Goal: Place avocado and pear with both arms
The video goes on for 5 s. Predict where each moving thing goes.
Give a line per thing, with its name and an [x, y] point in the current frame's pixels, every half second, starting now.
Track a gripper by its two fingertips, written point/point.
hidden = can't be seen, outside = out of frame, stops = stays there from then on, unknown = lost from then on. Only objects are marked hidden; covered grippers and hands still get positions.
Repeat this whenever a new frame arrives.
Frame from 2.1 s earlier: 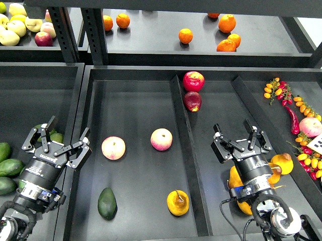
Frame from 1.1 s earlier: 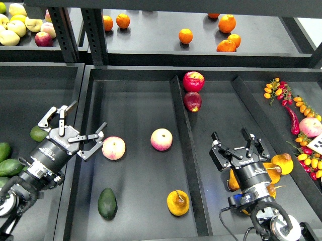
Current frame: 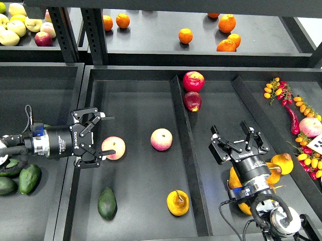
dark green avocado: [107, 203] [107, 203] [107, 203] [107, 203] [107, 203] [107, 203] [107, 203] [107, 204] [108, 200] [88, 176] [51, 155]
robot's left gripper: [115, 132]/[109, 163] [113, 163]/[92, 182] [108, 178]/[82, 188] [114, 191]/[87, 198] [114, 196]/[87, 200] [111, 199]/[85, 202] [113, 205]/[87, 208] [111, 207]/[93, 209] [109, 203]/[99, 205] [92, 168]/[83, 172] [52, 149]/[42, 154]
robot's right gripper: [239, 126]/[213, 129] [235, 121]/[210, 125] [235, 119]/[209, 122] [235, 115]/[209, 119] [235, 112]/[209, 116] [234, 106]/[208, 110] [234, 105]/[208, 109] [234, 105]/[208, 109] [234, 105]/[208, 109] [230, 94]/[204, 99] [229, 92]/[203, 97]

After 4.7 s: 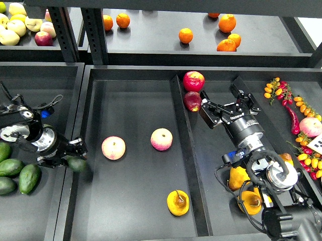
dark green avocado: [75, 163] [41, 155] [23, 161] [20, 171] [24, 172] [27, 167] [35, 154] hidden hidden hidden [34, 154]
robot's left gripper: [77, 161]/[67, 166] [39, 148]/[29, 153] [24, 163]/[13, 169] [23, 170]/[10, 177] [31, 172]/[13, 183] [35, 164]/[10, 179] [39, 140]/[17, 159] [55, 104]/[49, 131] [81, 101]/[96, 127] [69, 98]/[95, 119] [66, 117]/[92, 137]
robot's right gripper: [229, 92]/[203, 97] [229, 92]/[202, 97] [229, 90]/[202, 95] [229, 90]/[202, 95] [229, 90]/[202, 95] [227, 92]/[201, 97] [225, 93]/[199, 98] [225, 97]/[200, 102] [226, 101]/[200, 106] [228, 111]/[203, 119] [236, 134]/[216, 153]

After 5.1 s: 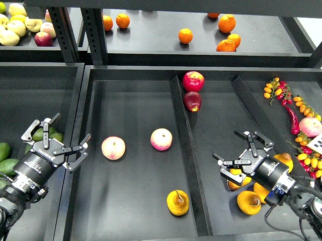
robot's left gripper: [66, 117]/[93, 137] [70, 119]/[96, 140] [72, 126]/[98, 146] [73, 126]/[99, 146] [77, 128]/[102, 148] stops
robot's right gripper: [236, 135]/[216, 155] [229, 122]/[215, 149] [216, 141]/[210, 170] [203, 168]/[204, 198] [195, 178]/[198, 208] [196, 184]/[199, 212] [190, 186]/[193, 213] [186, 190]/[188, 214] [182, 198]/[183, 215] [180, 201]/[181, 211] [177, 203]/[178, 211]

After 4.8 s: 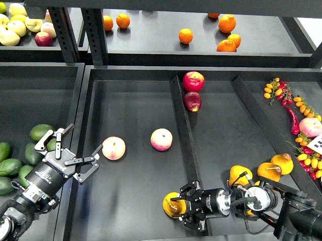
yellow pear: [175, 205] [173, 200] [170, 183] [183, 155] [210, 146] [227, 169] [233, 190] [230, 192] [228, 194] stops
robot's left gripper: [79, 127]/[105, 148] [80, 127]/[105, 148] [82, 128]/[107, 149] [85, 129]/[110, 150] [87, 130]/[112, 151] [91, 131]/[115, 154] stops
robot's right gripper: [179, 203]/[179, 211] [176, 197]/[176, 203] [173, 181]/[173, 187] [189, 150]/[187, 156] [227, 150]/[226, 156] [237, 184]/[236, 190] [238, 186]/[236, 194] [235, 186]/[233, 199] [237, 183]/[234, 201] [241, 162]/[235, 182] [259, 113]/[245, 138]

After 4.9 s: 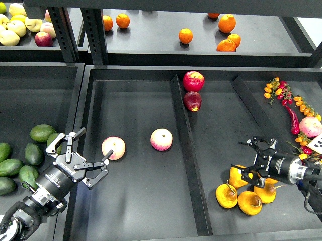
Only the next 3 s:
robot's left gripper: [91, 132]/[116, 154] [94, 131]/[118, 153] [91, 125]/[116, 147] [83, 118]/[110, 138] [84, 119]/[111, 138] [89, 122]/[115, 142] [88, 121]/[115, 142]
robot's right gripper: [255, 122]/[242, 147] [264, 81]/[240, 99] [236, 77]/[211, 86] [246, 89]/[220, 97] [253, 106]/[225, 115] [257, 117]/[229, 125] [258, 114]/[230, 122]

